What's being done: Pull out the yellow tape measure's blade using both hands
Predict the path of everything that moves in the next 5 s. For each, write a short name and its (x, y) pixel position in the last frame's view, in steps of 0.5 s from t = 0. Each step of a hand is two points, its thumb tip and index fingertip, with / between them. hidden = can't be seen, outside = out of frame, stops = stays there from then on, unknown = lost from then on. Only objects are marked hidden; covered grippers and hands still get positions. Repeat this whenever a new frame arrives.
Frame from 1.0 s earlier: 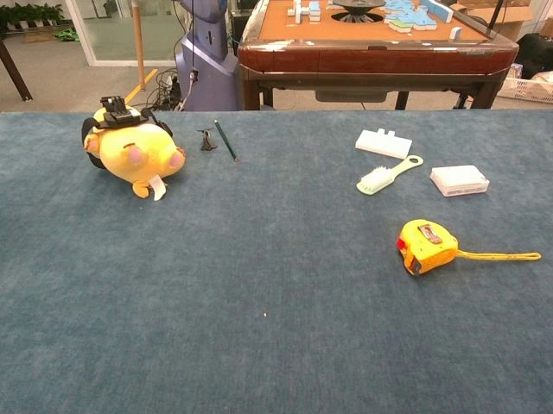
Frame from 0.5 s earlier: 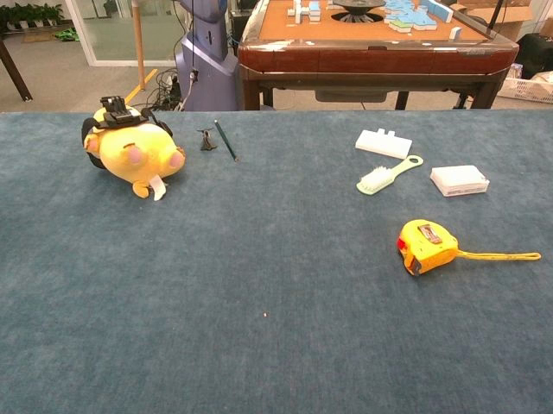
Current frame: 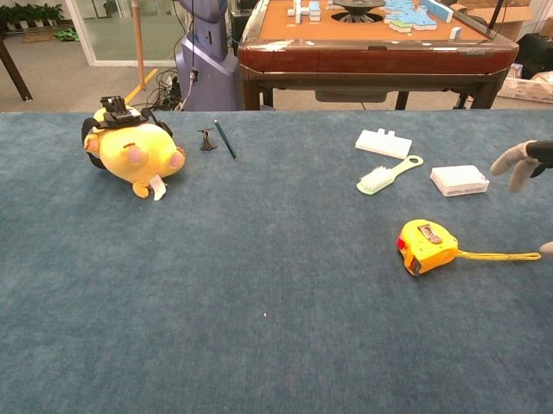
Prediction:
yellow tape measure: (428, 247) (426, 246) (422, 244) (422, 244) (423, 243) (407, 231) (351, 177) (295, 153) (251, 157) (228, 163) (212, 169)
left hand: outside outside outside outside outside outside (72, 160)/(79, 81) (125, 161)/(125, 90) (154, 164)/(147, 99) (163, 166)/(151, 103) (170, 171)/(155, 109)
right hand: (541, 249)/(493, 172) (467, 262)/(428, 190) (406, 260)/(374, 188) (423, 269)/(393, 202) (428, 265)/(404, 218) (410, 252)/(390, 210) (354, 198)/(336, 153) (297, 175)/(285, 130) (253, 179)/(248, 134) (229, 186)/(230, 139) (211, 191)/(215, 145)

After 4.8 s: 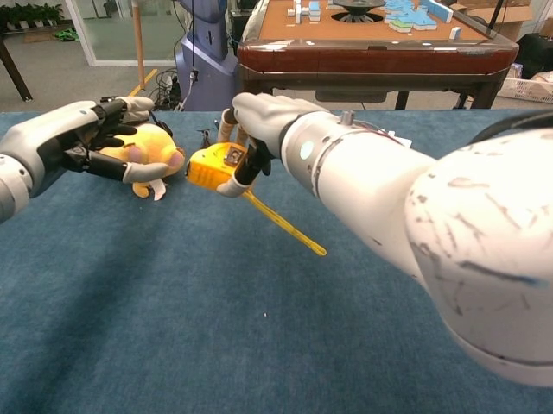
yellow tape measure: (219, 167) (203, 171) (202, 171) (201, 174) (205, 177) (214, 178) (219, 178) (224, 175) (228, 174) (243, 172) (302, 171)
left hand: (167, 167)/(153, 104) (174, 177)/(158, 115) (179, 177)/(163, 116) (181, 179)/(165, 117) (178, 178)/(160, 118) (170, 174)/(151, 116) (163, 169)/(146, 116) (148, 162)/(145, 140) (138, 159)/(141, 152) (121, 150)/(123, 145) (76, 137)/(79, 131)
right hand: (219, 190)/(221, 144) (200, 193)/(206, 148) (199, 193)/(204, 148) (198, 196)/(204, 151) (204, 199)/(209, 154) (214, 199)/(217, 155) (218, 198)/(221, 154) (222, 195)/(226, 152) (226, 195)/(230, 152) (242, 192)/(243, 150) (302, 191)/(296, 148)

